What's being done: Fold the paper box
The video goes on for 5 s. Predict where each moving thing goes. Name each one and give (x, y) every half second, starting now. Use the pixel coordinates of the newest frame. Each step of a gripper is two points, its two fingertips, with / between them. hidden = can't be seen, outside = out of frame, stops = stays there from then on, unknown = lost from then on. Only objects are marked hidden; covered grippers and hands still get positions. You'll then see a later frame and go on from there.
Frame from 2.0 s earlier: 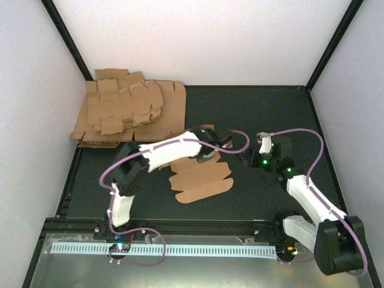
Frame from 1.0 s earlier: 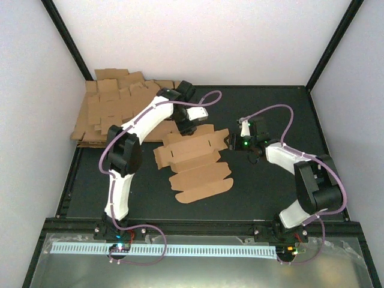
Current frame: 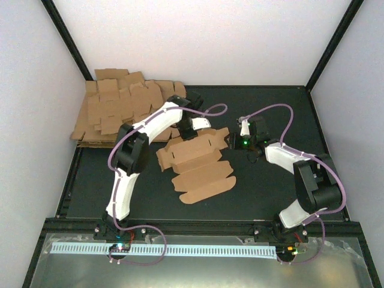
robot's right gripper: (225, 139)/(234, 139) (234, 141)/(244, 141) (233, 144)/(237, 144) (230, 148)/(231, 148) (222, 141)/(222, 141) (218, 144)/(218, 144) (222, 145)/(222, 145) (221, 144)/(222, 144) (218, 147)/(219, 147) (216, 150)/(216, 150) (214, 150)/(215, 150)

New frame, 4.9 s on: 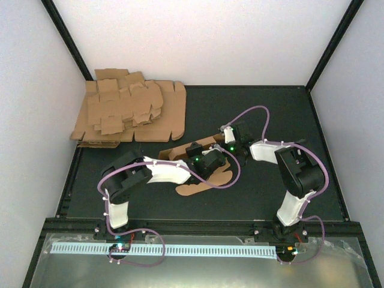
robot's right gripper: (215, 150)/(215, 150) (211, 150)/(212, 150) (211, 149)/(211, 149) (214, 152)/(214, 151) (231, 146)/(231, 146) (237, 126)/(237, 126) (225, 132)/(225, 132) (221, 141)/(221, 141) (221, 147)/(221, 147) (223, 149)/(224, 149) (221, 136)/(223, 136)

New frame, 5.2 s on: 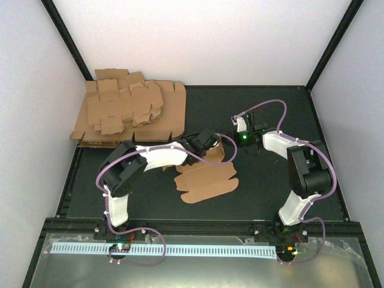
robot's left gripper: (195, 139)/(195, 140) (198, 147)/(198, 147) (200, 142)/(200, 142) (203, 136)/(203, 137) (203, 142)/(203, 143) (203, 143)/(203, 144) (202, 144)/(202, 144) (200, 144)/(200, 144) (203, 142)/(203, 143) (203, 143)/(203, 144) (205, 142)/(206, 145)
robot's right gripper: (222, 141)/(224, 141) (223, 152)/(225, 152) (223, 149)/(226, 149) (223, 143)/(226, 144) (224, 149)/(228, 149) (225, 157)/(234, 156) (220, 154)/(229, 150) (217, 154)/(225, 151) (216, 153)/(223, 150) stops

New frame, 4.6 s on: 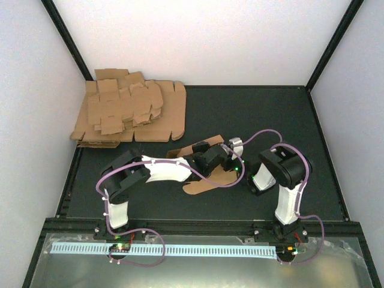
brown cardboard box blank: (205, 164) (206, 167) (208, 168) (208, 168) (209, 169) (209, 169) (210, 170) (210, 170) (209, 169) (207, 168) (205, 168)
robot's left gripper: (203, 143)/(204, 145) (205, 143)/(206, 145) (204, 143)/(204, 144) (205, 147)/(206, 147) (207, 149)/(207, 149) (207, 149)/(207, 151) (208, 151)/(212, 160) (214, 150)/(219, 164) (201, 124)/(213, 137) (200, 131)/(210, 139) (206, 139)/(213, 144)

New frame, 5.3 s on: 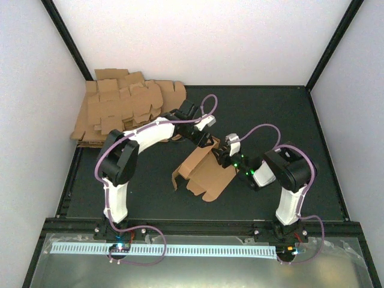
brown cardboard box blank: (205, 168) (206, 170) (204, 176) (201, 178) (200, 179) (199, 178) (199, 178) (200, 175) (200, 171) (209, 146) (213, 133)
robot's left gripper: (206, 139)/(213, 144) (208, 142)/(214, 146) (209, 146)/(214, 150) (210, 148)/(214, 151) (210, 149)/(214, 152) (210, 149)/(215, 152) (210, 150)/(215, 153) (209, 150)/(215, 153) (199, 125)/(212, 136) (155, 117)/(177, 126) (153, 137)/(172, 143)
robot's right gripper: (212, 149)/(220, 145) (210, 149)/(217, 145) (209, 153)/(214, 150) (212, 152)/(213, 152) (212, 153)/(215, 152) (213, 153)/(216, 151) (215, 154)/(219, 153) (216, 153)/(217, 152) (218, 147)/(219, 147) (233, 135)/(234, 135) (229, 133)/(229, 134)

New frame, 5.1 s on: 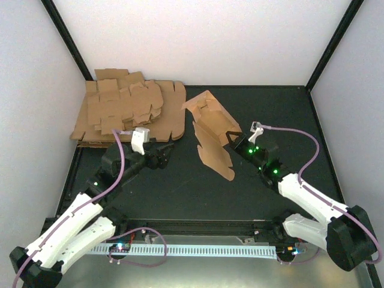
brown cardboard box blank: (213, 131) (218, 129) (216, 131) (213, 131) (210, 130) (205, 132) (203, 140) (202, 151) (203, 153) stops
robot's left gripper: (156, 139)/(174, 146) (186, 146)/(201, 156) (191, 141)/(206, 143) (197, 143)/(198, 143) (192, 141)/(193, 141) (187, 134)/(188, 134) (186, 142)/(187, 142) (185, 154)/(186, 155) stops
robot's right gripper: (228, 133)/(228, 133) (230, 138)/(231, 139) (232, 135)/(233, 135) (232, 134)/(236, 138) (224, 136)/(235, 146) (212, 158)/(226, 160) (215, 165)/(230, 160) (219, 147)/(236, 141) (221, 126)/(238, 122) (212, 131)/(221, 129) (209, 144)/(217, 140)

